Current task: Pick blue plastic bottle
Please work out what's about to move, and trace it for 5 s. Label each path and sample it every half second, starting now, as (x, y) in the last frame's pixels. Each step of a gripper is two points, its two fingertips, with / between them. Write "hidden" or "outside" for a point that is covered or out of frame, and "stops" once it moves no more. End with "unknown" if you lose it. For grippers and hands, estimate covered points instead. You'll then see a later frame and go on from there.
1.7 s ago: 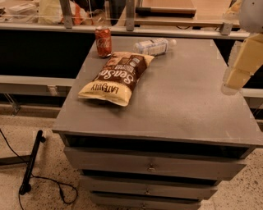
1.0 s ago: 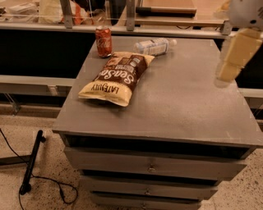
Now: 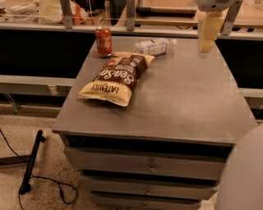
robot gripper: (203, 56)/(201, 48) (196, 55)/(194, 47) (189, 55)/(187, 46) (180, 56)/(179, 46) (173, 56)/(172, 46) (167, 52)/(166, 43) (163, 46)/(163, 38) (159, 41)/(159, 34) (154, 39)/(155, 32) (153, 42)/(153, 36) (153, 48)/(153, 40)

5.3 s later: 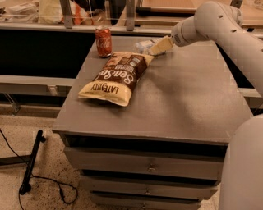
clear plastic bottle with blue label: (155, 47) (155, 47) (155, 47) (155, 47) (154, 46) (152, 45) (148, 43) (144, 40) (142, 39) (141, 40) (139, 40)
robot gripper: (149, 52)/(149, 43) (147, 54)/(147, 44) (145, 54)/(145, 45) (144, 55)/(144, 45) (142, 55)/(141, 46) (143, 55)/(142, 47) (145, 54)/(145, 48) (148, 53)/(147, 49) stops

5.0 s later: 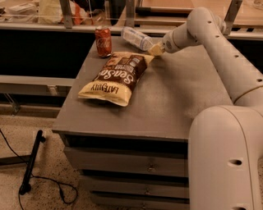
clear plastic bottle with blue label: (139, 40) (139, 39) (138, 34) (136, 33) (136, 38) (136, 41) (135, 41) (132, 42) (132, 42) (133, 42) (135, 42)
robot gripper: (148, 52)/(148, 50) (148, 52)/(148, 49) (148, 48)/(148, 45) (146, 44)/(146, 40) (147, 41)/(148, 38) (146, 40)/(147, 37) (138, 46)/(140, 38) (135, 49)/(136, 40) (136, 51)/(137, 43) (139, 51)/(139, 44) (145, 47)/(145, 43)

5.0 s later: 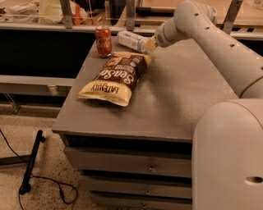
clear plastic bottle with blue label: (135, 42) (134, 42) (130, 42) (129, 42) (129, 41) (129, 41) (129, 41) (129, 41) (129, 41) (129, 39) (118, 32)
robot gripper: (145, 47)/(145, 43) (146, 46)/(146, 42) (146, 44)/(146, 41) (144, 45)/(144, 41) (140, 48)/(140, 41) (136, 50)/(137, 42) (133, 52)/(133, 42) (133, 51)/(133, 42) (136, 49)/(136, 43) (139, 47)/(139, 43) (139, 45)/(139, 42)

